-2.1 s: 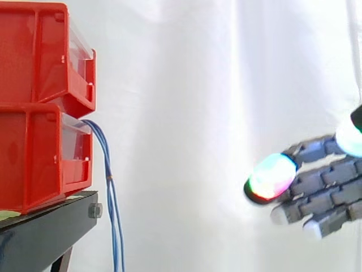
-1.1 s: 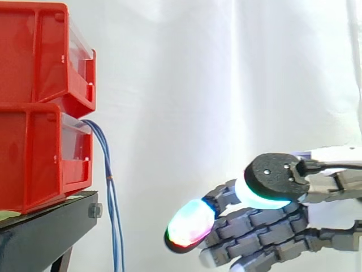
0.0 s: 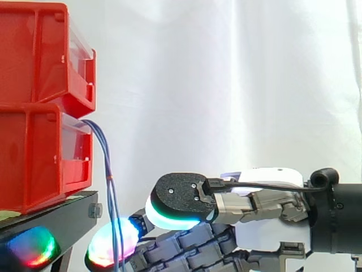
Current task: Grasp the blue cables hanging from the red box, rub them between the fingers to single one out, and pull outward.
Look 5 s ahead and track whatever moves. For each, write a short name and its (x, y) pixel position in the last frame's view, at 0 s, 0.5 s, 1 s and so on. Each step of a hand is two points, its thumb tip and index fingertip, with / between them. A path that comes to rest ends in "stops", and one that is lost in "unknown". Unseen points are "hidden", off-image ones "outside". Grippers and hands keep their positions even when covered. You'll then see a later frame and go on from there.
blue cable: (112, 185) (113, 184) (121, 181) (143, 169) (177, 155) (192, 151) (194, 148) (194, 145) (195, 141) (193, 139) (201, 145)
blue cable: (109, 187) (109, 186) (116, 183) (140, 173) (175, 156) (188, 148) (190, 146) (190, 143) (191, 140) (191, 140) (199, 144)
blue cable: (110, 189) (110, 188) (117, 185) (142, 176) (176, 158) (189, 150) (190, 147) (190, 145) (190, 142) (190, 141) (199, 145)
five-fingered robot hand: (155, 217)/(101, 246) (143, 205)/(93, 233) (140, 185)/(93, 215) (154, 167)/(115, 192) (182, 152)/(158, 164) (203, 149)/(185, 160) (211, 152)/(192, 163) (216, 156)/(194, 163) (221, 160)/(197, 163) (219, 156)/(197, 162) (213, 143)/(200, 159)

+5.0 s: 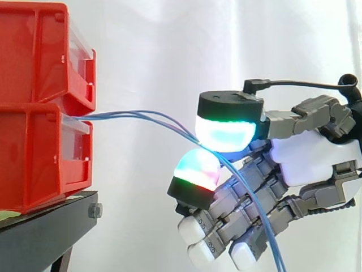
blue cable: (201, 145) (202, 145) (202, 145) (198, 144) (195, 140) (195, 136) (195, 132) (200, 136) (199, 136) (199, 136) (204, 140)
blue cable: (199, 144) (200, 145) (200, 146) (196, 144) (193, 141) (192, 136) (193, 133) (198, 138) (197, 139) (197, 139) (202, 141)
blue cable: (199, 145) (199, 146) (199, 148) (194, 147) (192, 143) (192, 137) (192, 134) (198, 139) (199, 144) (199, 144) (202, 144)
five-fingered robot hand: (213, 143)/(200, 159) (218, 146)/(205, 160) (222, 149)/(209, 162) (229, 157)/(211, 165) (231, 158)/(210, 164) (236, 168)/(210, 164) (233, 153)/(208, 160) (230, 146)/(211, 159) (233, 152)/(214, 160) (231, 149)/(214, 159) (224, 143)/(214, 156)

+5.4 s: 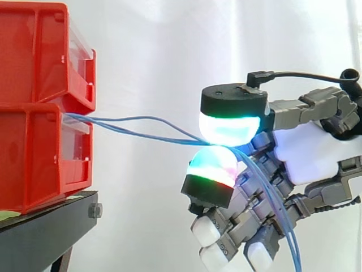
blue cable: (209, 143) (205, 137) (202, 131) (201, 129) (202, 133) (203, 137) (201, 137) (202, 135) (200, 136) (200, 137) (203, 136)
blue cable: (206, 143) (203, 137) (199, 131) (198, 129) (200, 133) (201, 137) (199, 139) (200, 138) (197, 138) (196, 134) (200, 134)
blue cable: (205, 144) (201, 140) (197, 135) (196, 133) (198, 135) (199, 137) (197, 139) (198, 138) (195, 138) (194, 136) (198, 135)
five-fingered robot hand: (219, 138)/(214, 155) (226, 140)/(215, 154) (232, 143)/(216, 153) (235, 143)/(216, 152) (232, 141)/(216, 152) (231, 142)/(217, 153) (236, 147)/(218, 157) (235, 149)/(216, 158) (238, 154)/(216, 159) (242, 161)/(215, 158) (240, 152)/(216, 156)

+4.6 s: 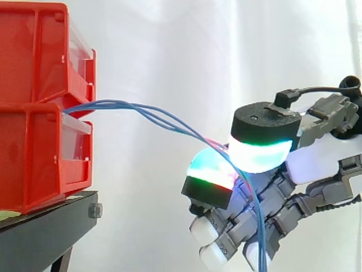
blue cable: (200, 138) (204, 136) (207, 138) (211, 135) (214, 132) (229, 119) (221, 110) (234, 92) (212, 115) (212, 99) (214, 113)
blue cable: (196, 133) (200, 135) (204, 138) (208, 134) (212, 131) (196, 136) (191, 132) (192, 126) (190, 143) (161, 155) (148, 169)
blue cable: (193, 135) (199, 136) (202, 139) (206, 135) (211, 131) (172, 198) (170, 189) (171, 185) (141, 201) (107, 175) (102, 176)
five-fingered robot hand: (243, 163)/(215, 158) (239, 148)/(216, 157) (237, 136)/(220, 157) (237, 135)/(223, 152) (237, 133)/(226, 147) (253, 116)/(244, 127) (245, 108)/(237, 118) (256, 92)/(243, 103) (334, 116)/(320, 131) (309, 95)/(292, 106) (282, 113)/(266, 123)

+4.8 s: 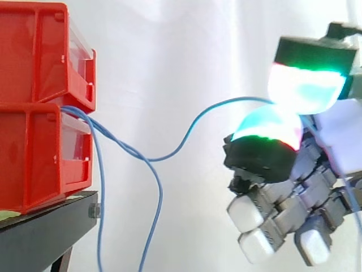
blue cable: (216, 105) (210, 123) (207, 134) stops
blue cable: (152, 167) (143, 171) (139, 173) stops
five-fingered robot hand: (289, 105)/(273, 116) (272, 124)/(256, 135) (261, 136)/(247, 147) stops

